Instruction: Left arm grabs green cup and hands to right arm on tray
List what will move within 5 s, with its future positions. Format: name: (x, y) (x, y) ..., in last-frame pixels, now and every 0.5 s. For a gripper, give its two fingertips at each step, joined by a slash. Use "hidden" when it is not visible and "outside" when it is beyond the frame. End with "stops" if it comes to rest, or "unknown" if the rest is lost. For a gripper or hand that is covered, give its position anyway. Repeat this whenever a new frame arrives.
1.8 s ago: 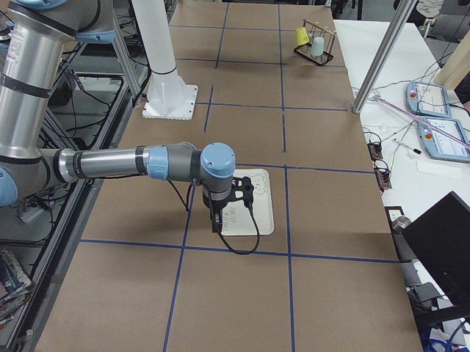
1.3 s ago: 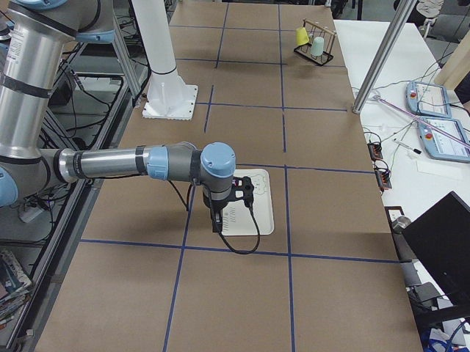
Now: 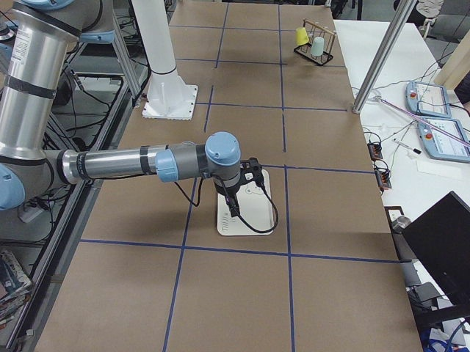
pale green cup: (317, 46) (317, 46) (317, 46) (317, 46) (318, 43) (319, 40) (309, 42) (294, 47) (279, 52) (265, 47) (250, 34)
robot's left gripper: (279, 3)/(280, 7) (302, 21)/(303, 29) (316, 32)/(317, 41) (317, 36)/(318, 46) (316, 40)/(316, 50) (318, 38)/(319, 44) (310, 21)/(311, 27) (291, 35)/(293, 39) (275, 55)/(279, 55) (261, 53)/(266, 47) (246, 43)/(252, 33)
robot's right gripper: (227, 189)/(234, 212) (229, 185)/(238, 207) (230, 184)/(239, 205) (230, 184)/(238, 205) (230, 183)/(238, 205) (230, 184)/(238, 205) (232, 180)/(241, 201) (246, 153)/(253, 172) (251, 114)/(255, 132) (243, 77)/(244, 98) (237, 40)/(237, 62)

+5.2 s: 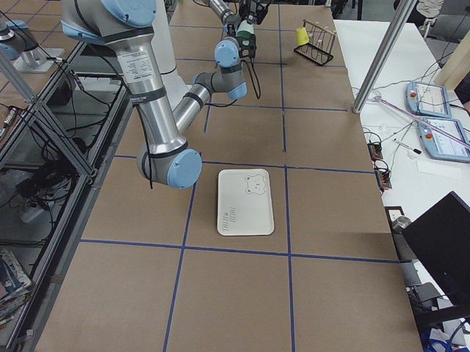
pale green cup: (245, 30) hidden hidden hidden hidden hidden hidden hidden (241, 51) (250, 89) (260, 125)
robot's left gripper: (243, 37)/(249, 27) (236, 32)/(242, 20) (231, 33)/(238, 21) (231, 33)/(238, 21) (232, 32)/(239, 20) (232, 31)/(239, 19) (230, 30)/(240, 13) (234, 34)/(243, 16) (250, 44)/(259, 28) (264, 55)/(272, 46) (269, 58)/(275, 59)
robot's right gripper: (233, 31)/(233, 53) (233, 16)/(233, 39) (235, 7)/(234, 29) (234, 5)/(233, 27) (233, 6)/(232, 26) (233, 12)/(232, 19) (232, 15)/(232, 16) (232, 18)/(232, 19) (234, 45)/(234, 46) (250, 85)/(249, 86) (267, 119)/(267, 119)

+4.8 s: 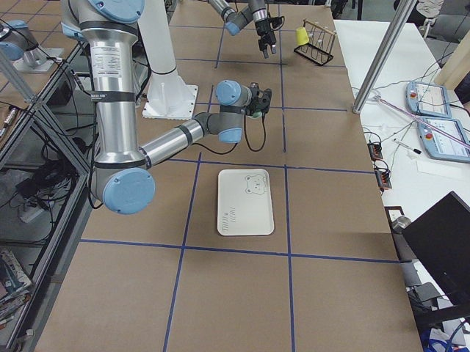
pale green cup: (255, 109) (265, 142) (255, 175) (250, 186) (247, 191) (245, 192) (244, 193) (244, 194) hidden hidden hidden
robot's left gripper: (267, 59)/(273, 56) (270, 52)/(274, 55) (267, 35)/(269, 42) (266, 31)/(268, 39) (265, 31)/(267, 38) (265, 31)/(267, 38) (265, 31)/(267, 39) (265, 30)/(266, 38) (264, 18)/(263, 26) outside/(256, 2) outside
robot's right gripper: (259, 103)/(259, 104) (268, 135)/(268, 136) (254, 171)/(254, 172) (248, 182)/(249, 183) (245, 184)/(245, 184) (242, 187)/(243, 188) (242, 188)/(243, 190) (246, 178)/(249, 193) (247, 182)/(252, 202) (241, 198)/(247, 221) (237, 201)/(241, 225)

